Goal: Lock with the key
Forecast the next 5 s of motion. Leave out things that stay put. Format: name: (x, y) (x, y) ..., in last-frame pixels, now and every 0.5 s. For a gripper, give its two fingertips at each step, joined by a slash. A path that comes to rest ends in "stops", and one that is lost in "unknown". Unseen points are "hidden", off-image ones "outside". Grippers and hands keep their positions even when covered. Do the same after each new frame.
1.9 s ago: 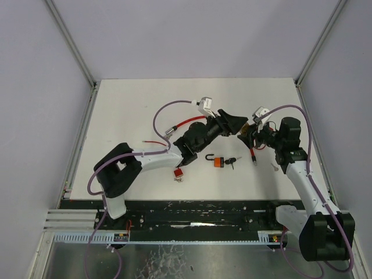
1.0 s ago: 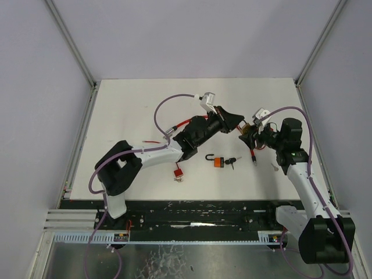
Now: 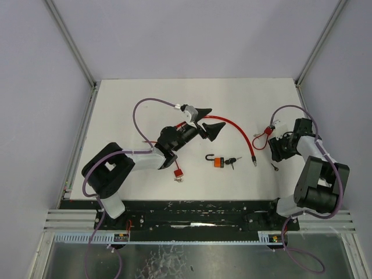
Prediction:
orange padlock: (216, 161) (216, 161) (216, 161) (216, 161) (216, 161) (216, 161) (216, 161) (216, 161) (216, 161) (217, 159) (221, 153)
robot's left gripper: (212, 109)/(225, 121) (213, 110)/(225, 124) (215, 112)/(226, 127) (208, 107)/(215, 117) (201, 147)/(213, 155) (185, 118)/(202, 123) (177, 114)/(196, 121) (174, 112)/(193, 119) (174, 113)/(193, 120) (174, 113)/(193, 120) (190, 121)/(203, 136)
robot's right gripper: (273, 158)/(282, 154) (277, 163)/(286, 159) (277, 161)/(289, 157) (264, 128)/(276, 119) (241, 143)/(247, 130) (228, 168)/(227, 148) (224, 168)/(223, 151) (222, 170)/(222, 154) (221, 168)/(221, 158) (221, 167)/(221, 158) (226, 158)/(227, 149)

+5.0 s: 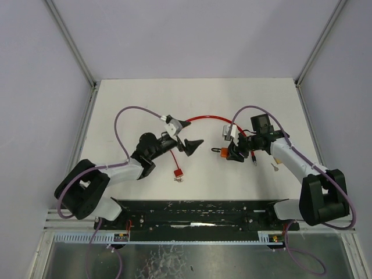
orange padlock: (222, 152) (223, 154) (224, 155) (223, 155) (219, 156) (217, 157) (218, 157) (219, 157) (223, 156) (227, 156) (229, 157)
robot's left gripper: (192, 123)/(204, 140) (211, 144)/(212, 164) (216, 145)/(218, 156) (220, 152)/(220, 153) (213, 156)/(213, 157) (213, 157)/(213, 158) (215, 156)/(215, 158) (215, 158)/(215, 160) (218, 156)/(217, 161) (211, 143)/(211, 156) (215, 151)/(215, 159)
robot's right gripper: (227, 158)/(228, 149) (229, 160)/(229, 149) (230, 161)/(229, 150) (229, 160)/(229, 149) (230, 162)/(231, 144) (226, 163)/(226, 145) (221, 164)/(221, 154) (221, 162)/(220, 157) (226, 160)/(226, 154) (232, 160)/(231, 154) (232, 162)/(232, 156)

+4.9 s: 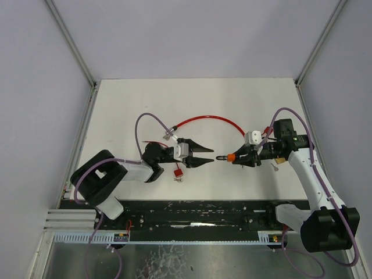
orange padlock: (228, 158) (229, 157) (230, 157) (231, 158) (231, 158) (232, 159) (233, 157) (234, 155) (234, 153) (234, 153) (230, 151)
robot's left gripper: (214, 151)/(215, 159) (218, 152)/(218, 158) (221, 156)/(221, 160) (223, 159)/(223, 160) (224, 161)/(223, 162) (225, 160)/(225, 161) (227, 160)/(227, 161) (231, 156)/(231, 157) (232, 151)/(232, 152) (232, 152)/(232, 153) (219, 156)/(219, 168)
robot's right gripper: (232, 161)/(232, 155) (233, 161)/(232, 155) (233, 160)/(233, 154) (233, 162)/(233, 156) (234, 163)/(233, 156) (234, 163)/(234, 157) (234, 163)/(234, 157) (233, 160)/(234, 155) (233, 157)/(234, 152) (234, 158)/(235, 153) (233, 153)/(233, 149)

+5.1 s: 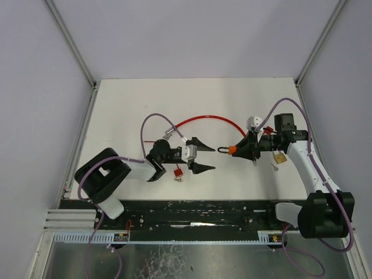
orange padlock: (230, 151) (223, 154) (218, 157) (217, 157) (217, 158) (217, 160) (220, 155) (223, 150) (223, 152) stops
black-headed keys: hidden (238, 157) (233, 158) (233, 159) (233, 160) (232, 163) (233, 158) stops
robot's left gripper: (216, 151)/(216, 167) (210, 150)/(215, 171) (217, 147)/(222, 165) (220, 149)/(223, 163) (221, 152)/(223, 162) (222, 155)/(223, 164) (219, 149)/(219, 158) (225, 153)/(226, 156) (227, 154)/(227, 155) stops
robot's right gripper: (232, 154)/(233, 149) (226, 157)/(226, 153) (221, 159)/(221, 157) (220, 160)/(220, 158) (220, 160)/(220, 158) (221, 162)/(220, 157) (232, 161)/(233, 141) (234, 167)/(233, 147) (231, 161)/(231, 147) (228, 159)/(228, 150) (227, 159)/(227, 150)

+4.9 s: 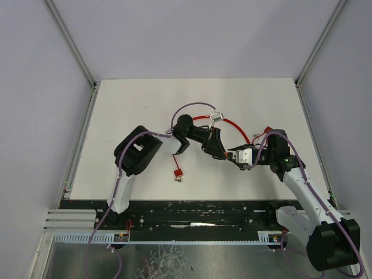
orange padlock: (223, 155) (223, 155) (222, 155) (220, 156) (222, 151) (222, 148) (222, 147) (221, 149) (221, 153) (223, 153) (225, 151)
robot's left gripper: (228, 156)/(226, 157) (227, 156)/(226, 157) (227, 156)/(226, 157) (222, 150)/(220, 154) (204, 141)/(205, 158) (208, 145)/(217, 165) (210, 142)/(216, 152) (214, 148)/(217, 153) (211, 143)/(213, 148) (204, 137)/(207, 150) (213, 135)/(213, 143)
robot's right gripper: (228, 159)/(227, 150) (227, 158)/(226, 152) (226, 158)/(226, 152) (225, 158)/(225, 152) (228, 154)/(228, 148) (227, 150)/(228, 145) (227, 150)/(227, 145) (226, 152)/(226, 147) (227, 156)/(226, 151) (227, 157)/(227, 152) (232, 153)/(232, 147)

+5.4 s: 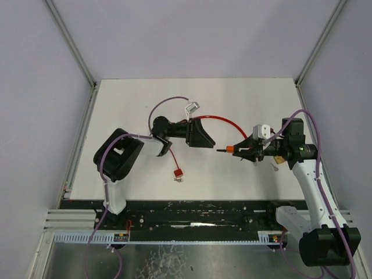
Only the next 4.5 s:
orange padlock: (228, 149) (230, 146) (226, 151) (223, 156) (220, 160) (220, 159) (221, 156) (224, 151) (227, 146) (225, 145)
black-headed keys: (241, 153) (242, 151) (239, 155) (235, 159) (232, 162) (232, 161) (236, 158) (240, 155) (242, 151) (240, 149)
robot's left gripper: (215, 142)/(213, 144) (214, 146)/(212, 145) (217, 151)/(216, 145) (216, 158)/(216, 150) (218, 158)/(218, 153) (219, 153)/(218, 150) (208, 146)/(209, 150) (207, 145)/(212, 162) (219, 139)/(222, 151) (217, 135)/(221, 144)
robot's right gripper: (233, 153)/(233, 147) (234, 149)/(235, 143) (230, 159)/(230, 153) (229, 159)/(229, 153) (225, 163)/(225, 157) (225, 165)/(225, 159) (226, 156)/(226, 150) (230, 152)/(230, 146) (232, 148)/(232, 143) (229, 149)/(229, 144)

